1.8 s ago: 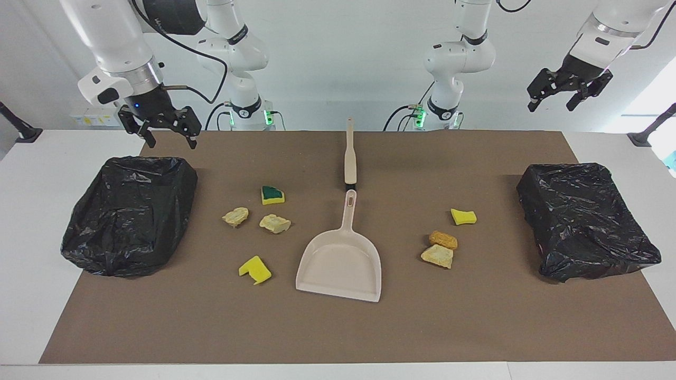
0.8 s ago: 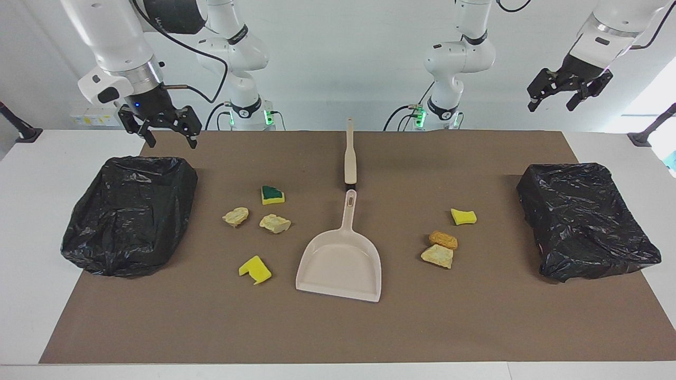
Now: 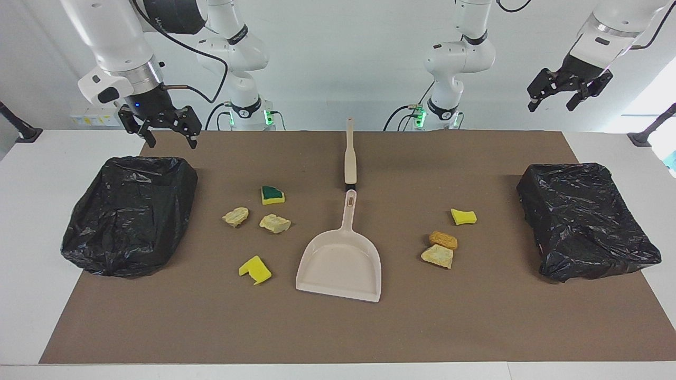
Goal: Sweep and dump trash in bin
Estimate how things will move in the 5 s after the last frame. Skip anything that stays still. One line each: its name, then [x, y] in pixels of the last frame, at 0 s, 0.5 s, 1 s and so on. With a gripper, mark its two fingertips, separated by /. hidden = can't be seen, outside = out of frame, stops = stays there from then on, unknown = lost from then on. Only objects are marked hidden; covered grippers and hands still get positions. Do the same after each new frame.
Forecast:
robot's right gripper: [155, 145]/[192, 146] [154, 145]/[192, 146] [154, 145]/[192, 146] [154, 145]/[192, 146] [154, 145]/[192, 146] [154, 145]/[192, 146] [154, 145]/[192, 146] [154, 145]/[192, 146] [148, 143]/[186, 145] [175, 153]/[212, 153] [209, 186]/[245, 186]

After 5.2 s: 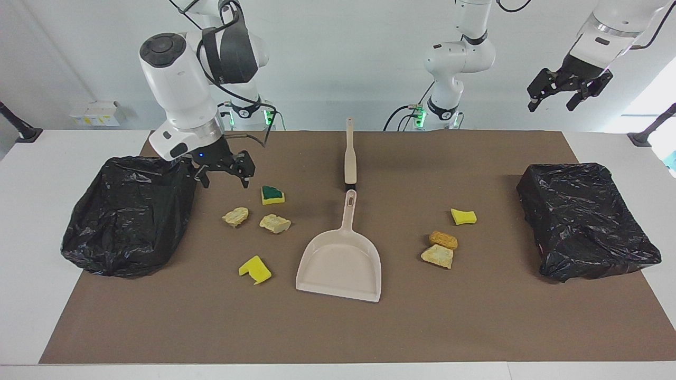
beige dustpan: [340, 259] [340, 259] [340, 259] [340, 259] [340, 259] [343, 259] [340, 259] [310, 250] [302, 238] [302, 226] [303, 227]
robot's left gripper: [534, 109]/[570, 108] [534, 109]/[570, 108] [534, 109]/[570, 108] [534, 109]/[570, 108] [531, 108]/[567, 106] [525, 105]/[560, 104] [520, 103]/[555, 103] [466, 99]/[499, 104] [395, 111]/[424, 116] [351, 131]/[378, 135] [339, 138]/[364, 141]
robot's right gripper: [230, 199]/[265, 200] [280, 214]/[313, 218] [333, 219]/[364, 224] [336, 221]/[365, 226] [339, 219]/[360, 223] [344, 215]/[360, 218] [338, 214]/[348, 214] [289, 203]/[299, 201] [262, 204]/[270, 197] [256, 207]/[261, 198] [259, 214]/[263, 206]

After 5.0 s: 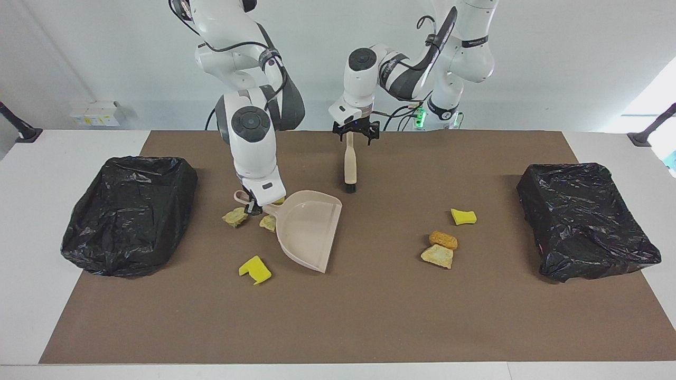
beige dustpan: [303, 227] [301, 226] [300, 225] [300, 225] [306, 223] [318, 220] [325, 219] [324, 220] [325, 219] [328, 218] [331, 217]
beige hand brush with black bristles: [350, 159] [350, 159] [349, 160] [350, 161] [399, 167] [468, 170] [506, 191] [503, 200] [470, 210] [435, 216] [396, 211]
small yellow sponge piece: [463, 216] [463, 216] [463, 216] [463, 216] [463, 216] [463, 216] [463, 216] [463, 216] [451, 215] [421, 211] [396, 198]
orange-brown nugget: [444, 240] [444, 240] [444, 240] [444, 240] [444, 240] [444, 240] [444, 240] [444, 240] [434, 239] [410, 236] [381, 227]
pale yellow bread-like chunk: [437, 255] [437, 255] [437, 255] [437, 255] [437, 255] [437, 255] [437, 255] [437, 255] [430, 257] [412, 261] [395, 261]
robot's left gripper: [339, 137]/[364, 141] [337, 135]/[361, 136] [340, 137]/[360, 139] [348, 140]/[354, 141] [378, 137]/[385, 137] [448, 140]/[455, 138] [488, 166]/[495, 163] [471, 183]/[479, 182] [441, 196]/[448, 196] [407, 192]/[414, 192] [391, 180]/[398, 181]
robot's right gripper: [259, 214]/[262, 206] [256, 213]/[259, 205] [256, 213]/[259, 204] [256, 213]/[259, 204] [259, 213]/[262, 204] [276, 211]/[278, 203] [284, 212]/[286, 204] [284, 213]/[286, 205] [285, 213]/[287, 205] [289, 212]/[290, 204] [291, 212]/[292, 204]

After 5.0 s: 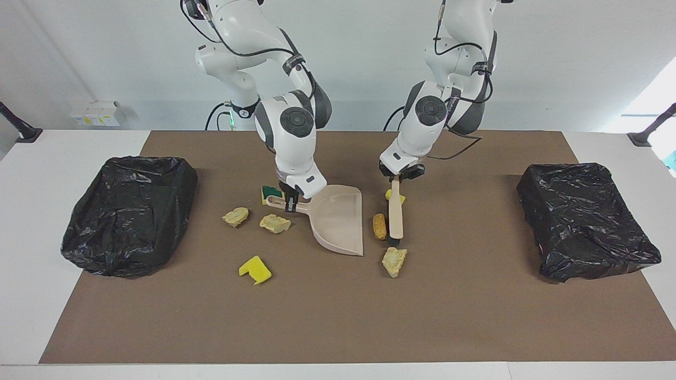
beige hand brush with black bristles: [395, 210] [399, 208] [429, 246] [403, 225] [382, 203] [393, 175] [426, 174] [417, 176] [397, 186] [381, 197] [385, 201]
small yellow sponge piece: [395, 197] [394, 198] [394, 199] [394, 199] [394, 199] [394, 199] [394, 199] [394, 199] [388, 206] [374, 216] [364, 221]
orange-brown nugget: [379, 226] [381, 227] [384, 227] [384, 227] [361, 218] [341, 211] stops
pale yellow bread-like chunk: [394, 261] [399, 265] [397, 263] [381, 256] [376, 249] [381, 239] stops
robot's left gripper: [391, 180]/[398, 181] [424, 196]/[432, 197] [431, 215]/[439, 217] [404, 193]/[411, 195] [372, 174]/[379, 176] [394, 141]/[402, 142] [416, 149]/[422, 146] [392, 156]/[398, 153] [373, 168]/[378, 165] [359, 177]/[365, 175] [358, 161]/[366, 161]

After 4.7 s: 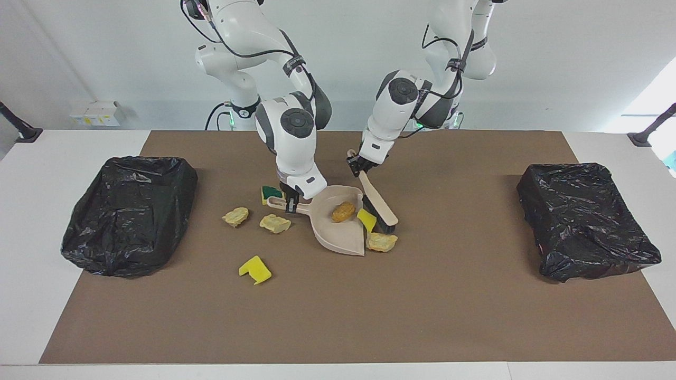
beige dustpan: [333, 217] [333, 217] [333, 217] [333, 217] [330, 218] [327, 221] [306, 224] [254, 227] [189, 223] [138, 196] [105, 172]
beige hand brush with black bristles: [374, 199] [394, 203] [415, 207] [389, 215] [369, 200] [374, 195] [386, 169] [382, 158] [370, 162] [365, 164] [362, 163]
small yellow sponge piece: [367, 220] [361, 222] [356, 225] [351, 222] [336, 213] [332, 214] [312, 216] [262, 218] [198, 213] [148, 187] [121, 170]
orange-brown nugget: [343, 212] [343, 212] [343, 212] [343, 211] [329, 203] [325, 203] [304, 205] [254, 208] [193, 203] [144, 175] [122, 157]
pale yellow bread-like chunk: [381, 242] [381, 242] [381, 242] [365, 233] [347, 222] [344, 224] [326, 226] [275, 229] [212, 225] [162, 200] [143, 189]
robot's left gripper: [352, 172]/[359, 171] [389, 161]/[397, 162] [419, 197]/[427, 199] [397, 191]/[404, 194] [370, 170]/[377, 172] [375, 160]/[383, 161] [390, 127]/[398, 127] [370, 131]/[377, 131] [357, 140]/[363, 140] stops
robot's right gripper: [292, 213]/[293, 205] [292, 213]/[293, 205] [292, 213]/[293, 205] [292, 213]/[293, 205] [290, 214]/[292, 206] [285, 216]/[287, 208] [268, 220]/[269, 211] [204, 225]/[207, 216] [142, 219]/[147, 210] [77, 190]/[83, 181] [45, 148]/[50, 139]

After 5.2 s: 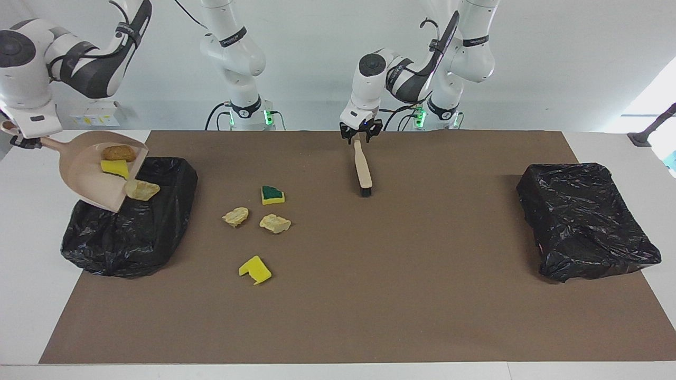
beige dustpan: [96, 167] [81, 163] [73, 159] [119, 182] [163, 203] [202, 215] [296, 245] [353, 264] [366, 272] stops
small yellow sponge piece: [115, 168] [126, 177] [122, 174] hidden [121, 173] stops
orange-brown nugget: [118, 154] [150, 176] [158, 176] hidden hidden [162, 176] stops
pale yellow bread-like chunk: [142, 190] [128, 195] [127, 195] hidden [127, 194] stops
robot's left gripper: [349, 143]/[365, 142] [359, 151]/[383, 146] [391, 168]/[416, 163] [432, 176]/[459, 175] [465, 174]/[494, 175] [499, 137]/[532, 136] [517, 106]/[552, 105] [524, 97]/[560, 96] stops
robot's right gripper: [36, 145]/[43, 136] [21, 134]/[27, 126] [9, 125]/[16, 117] [80, 155]/[90, 148] [156, 160]/[168, 157] [233, 178]/[244, 177] [299, 199]/[310, 199] [351, 220]/[361, 220] [359, 228]/[380, 227] [352, 210]/[382, 208] [345, 171]/[373, 168]

